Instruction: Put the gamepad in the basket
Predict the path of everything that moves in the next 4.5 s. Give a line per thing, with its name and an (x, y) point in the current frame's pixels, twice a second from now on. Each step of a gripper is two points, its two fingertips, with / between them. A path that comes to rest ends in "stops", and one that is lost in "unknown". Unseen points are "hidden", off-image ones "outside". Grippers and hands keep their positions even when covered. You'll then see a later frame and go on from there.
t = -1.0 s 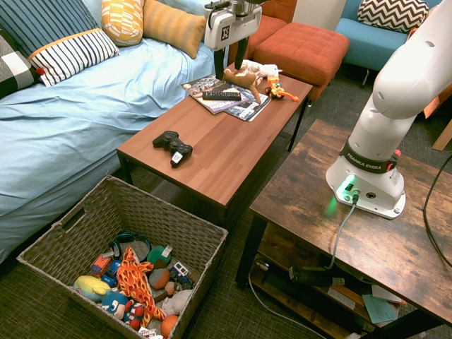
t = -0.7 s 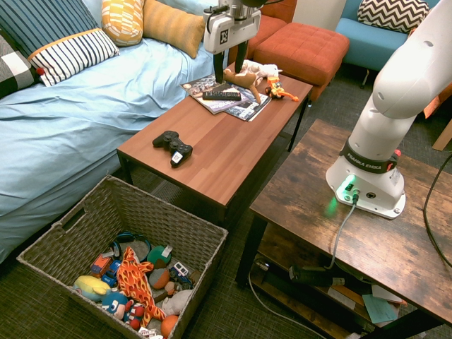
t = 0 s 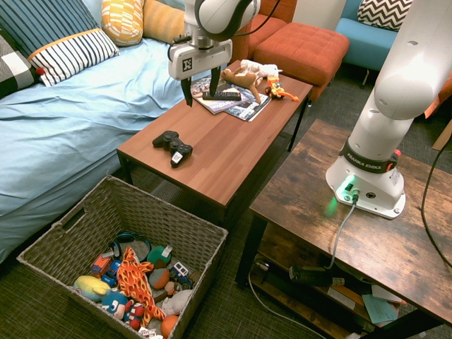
black gamepad: (173, 147) (173, 147) (173, 147) (173, 147) (173, 147) (173, 145) (167, 142) (148, 153) (134, 197) (133, 227)
robot gripper: (190, 107)/(212, 97) (174, 125)/(197, 115) (167, 140)/(189, 131) (165, 147)/(188, 139) (164, 150)/(185, 144) (165, 149)/(182, 143) (158, 146)/(174, 140) (139, 157)/(156, 150) (124, 199)/(141, 189) (122, 229)/(138, 217)

